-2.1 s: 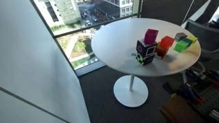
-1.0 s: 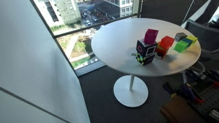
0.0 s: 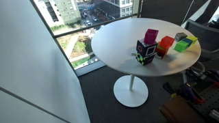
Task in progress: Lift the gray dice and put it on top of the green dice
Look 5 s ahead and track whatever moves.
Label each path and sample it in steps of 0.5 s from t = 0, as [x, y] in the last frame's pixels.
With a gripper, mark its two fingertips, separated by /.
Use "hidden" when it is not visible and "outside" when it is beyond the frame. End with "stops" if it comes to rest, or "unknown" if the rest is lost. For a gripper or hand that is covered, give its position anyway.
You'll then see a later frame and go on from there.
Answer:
gripper: outside/[192, 0] outside/[192, 1] [206, 0]/[193, 3] [204, 1]/[191, 4] [204, 1]/[191, 4] [204, 2]/[191, 5] [201, 8]/[188, 10] [196, 13]/[184, 16] [194, 19]/[182, 21] [197, 24]/[184, 26] [197, 27]/[184, 29]

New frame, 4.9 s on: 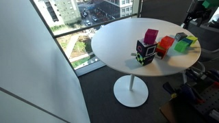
gripper: [197, 27]/[184, 29] [197, 27]/[184, 29] [197, 27]/[184, 29] [196, 28]/[183, 30] [194, 30]/[182, 32] [192, 31]/[180, 33] [191, 32]/[179, 34] [190, 33]/[178, 35] [190, 34]/[178, 36] [187, 35]/[180, 36] [186, 33]/[179, 34]

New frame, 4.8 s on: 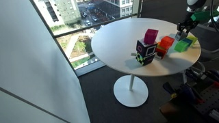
gray translucent dice: [181, 36] [181, 33] [181, 29] [182, 25] [183, 24] [185, 24] [188, 24] [188, 24] [186, 27] [185, 30] [186, 32]
gripper: [186, 34]/[179, 35] [185, 31]/[179, 32] [186, 25]/[180, 26] [187, 21]/[181, 23] [188, 21]/[183, 23] [191, 20]/[186, 23] [193, 20]/[188, 22] [193, 21]/[188, 23] [193, 22]/[187, 24] [191, 26]/[186, 28] [192, 28]/[187, 31]

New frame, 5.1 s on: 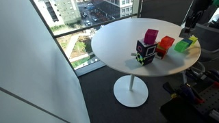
gray translucent dice: [187, 33] [186, 36] [187, 37] [187, 38] [187, 38] [186, 39] [186, 40] stops
gripper: [192, 29]/[187, 32] [191, 32]/[187, 35] [192, 32]/[187, 35] [191, 33]/[187, 36] [191, 34]/[187, 37] [191, 34]/[186, 38] [191, 35]/[186, 38] [191, 36]/[186, 39] [190, 35]/[185, 38] [191, 33]/[184, 38] [192, 32]/[184, 38]

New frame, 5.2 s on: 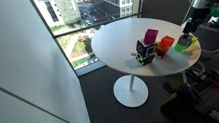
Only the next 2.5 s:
gripper: [193, 32]/[185, 38] [196, 29]/[188, 34] [198, 24]/[190, 29] [201, 21]/[192, 25] [205, 14]/[196, 19] [207, 7]/[196, 12]

